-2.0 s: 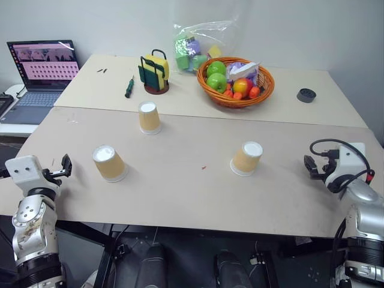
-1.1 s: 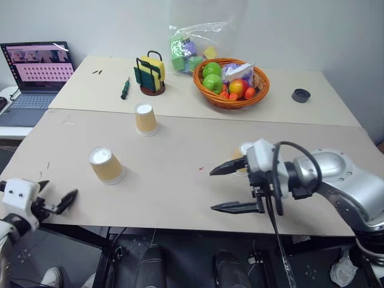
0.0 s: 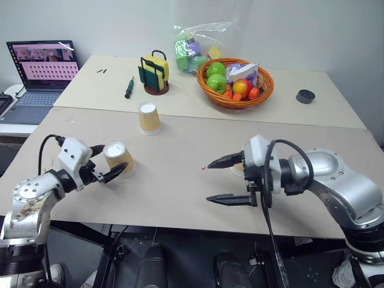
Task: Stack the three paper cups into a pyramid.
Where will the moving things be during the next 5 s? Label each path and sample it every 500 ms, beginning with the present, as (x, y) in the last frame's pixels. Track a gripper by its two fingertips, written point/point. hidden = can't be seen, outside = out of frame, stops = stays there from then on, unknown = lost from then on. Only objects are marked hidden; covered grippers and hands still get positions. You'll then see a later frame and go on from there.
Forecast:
tan paper cup: (119, 160) (119, 160) (154, 157) (198, 154) (196, 158) (196, 159) (199, 159) (199, 159) (199, 159) (199, 159) (192, 160)
tan paper cup: (149, 118) (149, 118) (149, 118) (149, 118) (150, 118) (151, 118) (154, 117) (154, 117) (161, 118) (162, 118) (147, 113)
left gripper: (128, 163)/(106, 146) (137, 159)/(114, 143) (169, 156)/(150, 142) (211, 154)/(193, 138) (184, 149)/(162, 138) (152, 136)/(126, 132) (152, 132)/(126, 130) (161, 115)/(137, 112) (173, 113)/(149, 108) (170, 110)/(151, 107) (155, 107)/(136, 100)
right gripper: (206, 199)/(207, 167) (206, 198)/(209, 167) (209, 194)/(213, 163) (212, 190)/(218, 160) (213, 187)/(220, 158) (214, 184)/(221, 156) (212, 183)/(219, 155) (212, 182)/(219, 155) (212, 182)/(220, 155) (212, 182)/(221, 155) (216, 185)/(225, 159)

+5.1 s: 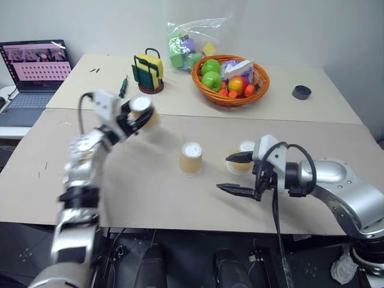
tan paper cup: (191, 160) (199, 159) (199, 159) (198, 159) (197, 160) (198, 160) (198, 160) (198, 160) (193, 160) stops
tan paper cup: (145, 112) (155, 154) (173, 160) (173, 161) (172, 162) (173, 162) (174, 161) (173, 161) (168, 161) stops
tan paper cup: (242, 158) (249, 160) (247, 159) (247, 159) (245, 159) (246, 158) (247, 156) (242, 149) (213, 107) (184, 137) (185, 140)
left gripper: (153, 107)/(134, 100) (164, 151)/(148, 138) (182, 158)/(168, 142) (179, 153)/(168, 133) (170, 135)/(156, 112) (171, 133)/(156, 111) (171, 132)/(157, 110) (171, 133)/(156, 111) (167, 143)/(152, 122) (155, 157)/(139, 136) (158, 157)/(143, 136)
right gripper: (216, 185)/(226, 159) (218, 182)/(229, 156) (224, 179)/(235, 153) (240, 174)/(253, 149) (253, 172)/(267, 155) (246, 163)/(260, 147) (240, 154)/(254, 140) (235, 144)/(247, 130) (208, 105)/(215, 81) (179, 137)/(176, 113) (178, 143)/(175, 119)

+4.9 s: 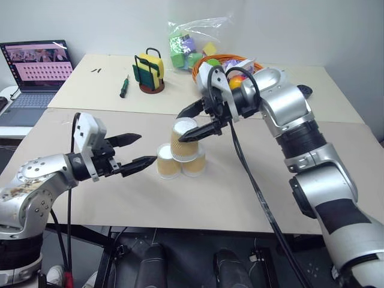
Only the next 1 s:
left gripper: (157, 157)/(142, 136) (139, 156)/(118, 144) (114, 155)/(88, 154)
right gripper: (178, 140)/(176, 118) (218, 139)/(227, 123) (269, 132)/(292, 127)

